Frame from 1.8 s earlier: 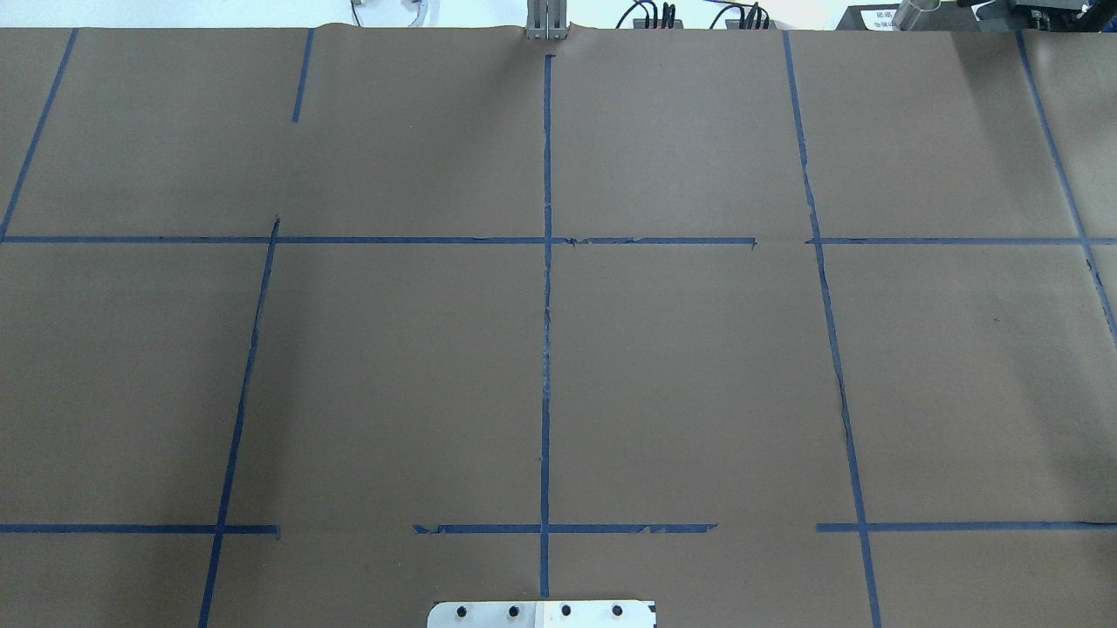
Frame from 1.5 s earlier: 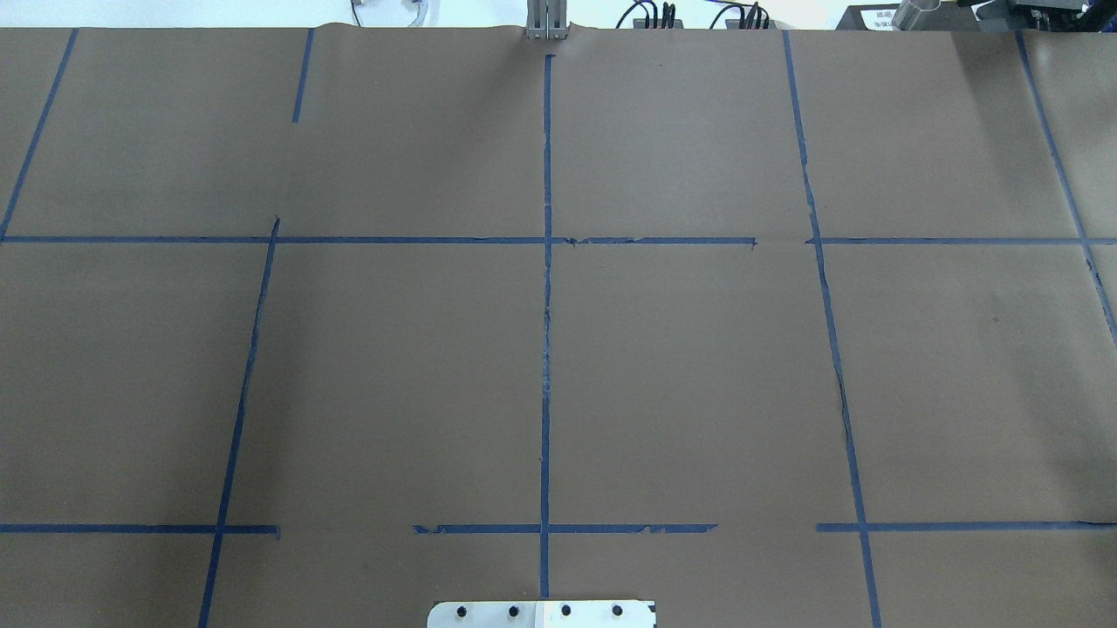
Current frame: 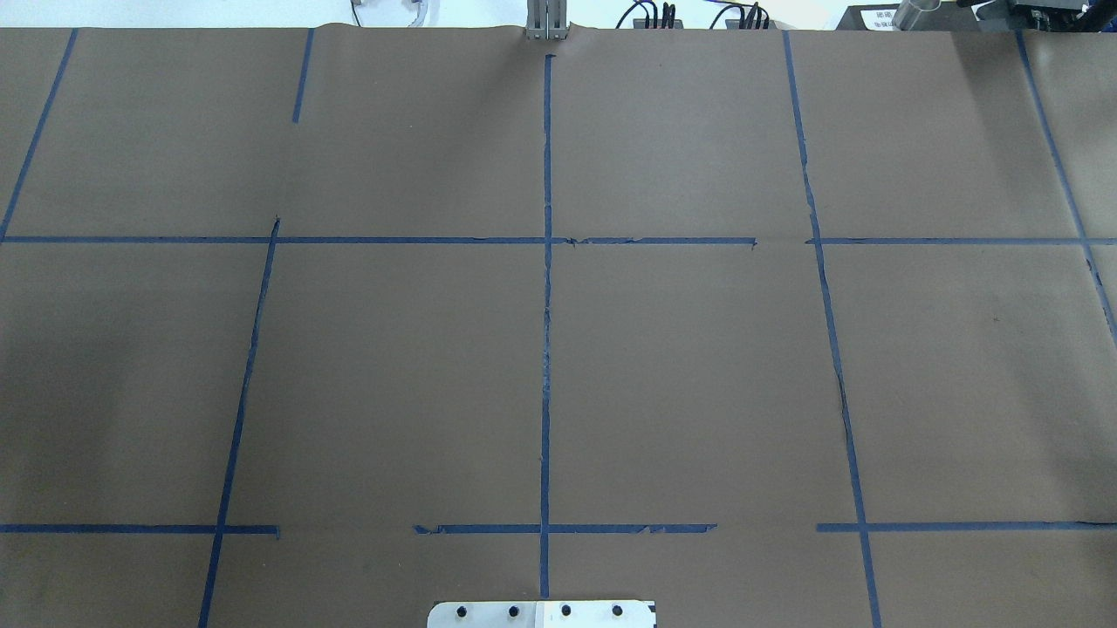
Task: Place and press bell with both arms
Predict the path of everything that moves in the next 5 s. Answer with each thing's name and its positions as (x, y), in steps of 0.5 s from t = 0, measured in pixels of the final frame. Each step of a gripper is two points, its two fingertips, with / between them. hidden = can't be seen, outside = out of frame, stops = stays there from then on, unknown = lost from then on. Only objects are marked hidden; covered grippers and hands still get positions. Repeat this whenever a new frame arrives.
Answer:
blue bell with cream button: hidden hidden hidden hidden hidden hidden (23, 317) (176, 269) (393, 245) (488, 260) (545, 272)
robot's left gripper: outside outside outside outside outside outside (24, 288)/(67, 294) (213, 236)/(257, 237) (424, 228)/(467, 222) (506, 253)/(548, 247) (518, 272)/(567, 265)

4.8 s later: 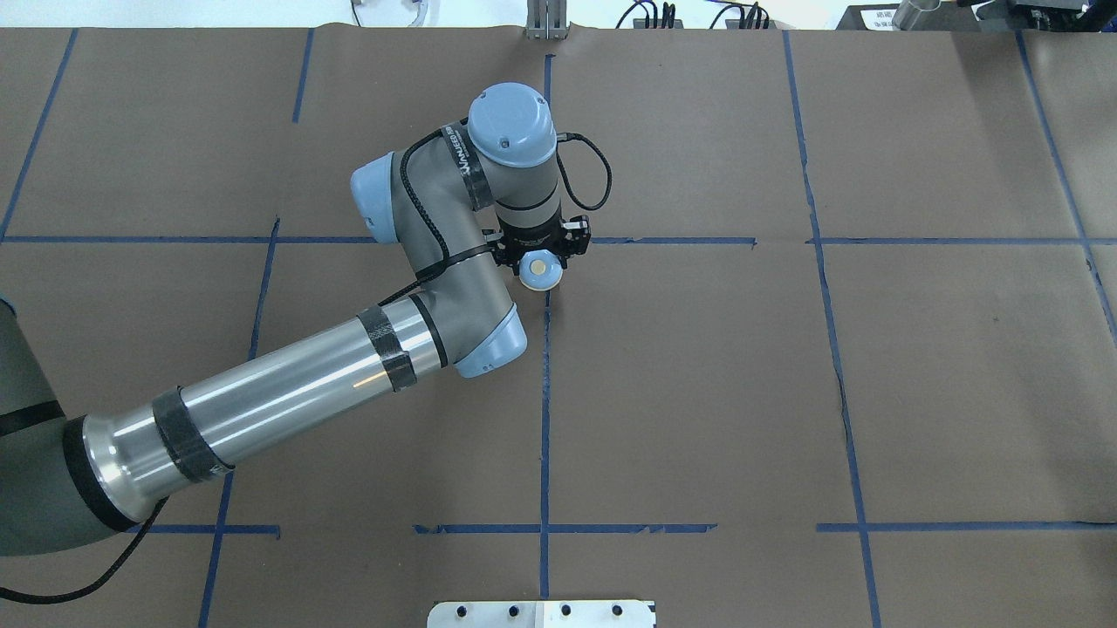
robot's left gripper: (516, 270)/(559, 264) (509, 256)/(571, 246) (442, 216)/(510, 215) (238, 205)/(310, 217) (8, 183)/(81, 202) outside outside stops
robot's right gripper: outside outside outside (1042, 239)/(1107, 242) (811, 227)/(879, 238) (620, 257)/(692, 270) (525, 267)/(584, 276) (529, 254)/(555, 257) (546, 258)/(546, 258) (546, 265)/(546, 265) (531, 218)/(539, 220)

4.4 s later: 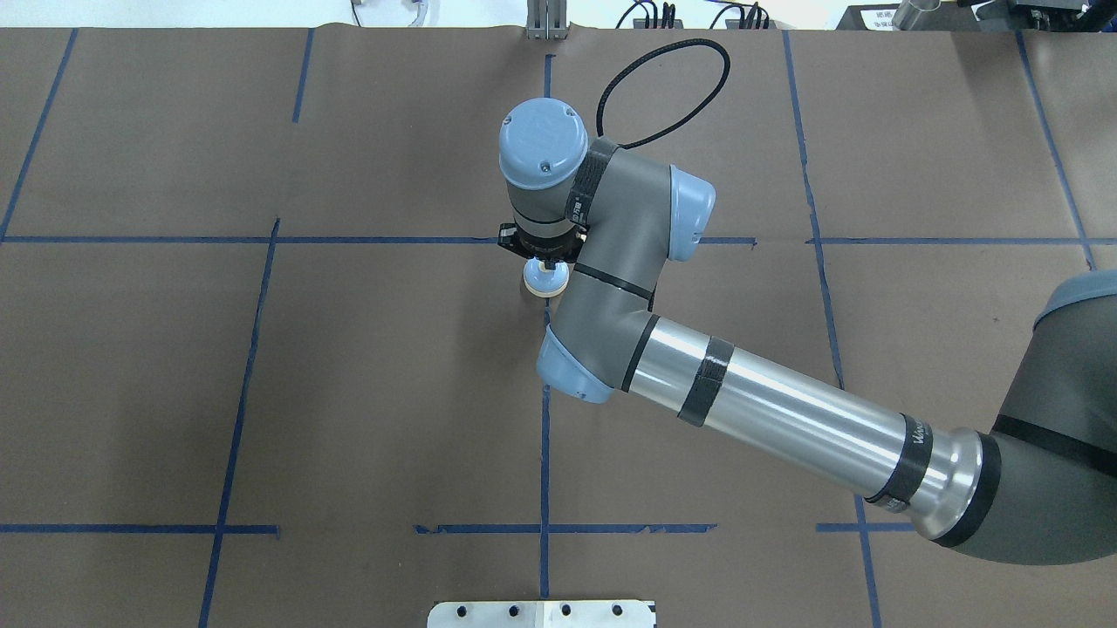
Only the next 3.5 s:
robot's right gripper: (547, 265)/(547, 265) (531, 225)/(536, 226) (589, 158)/(634, 165) (804, 137)/(870, 130) (1069, 184)/outside outside outside outside

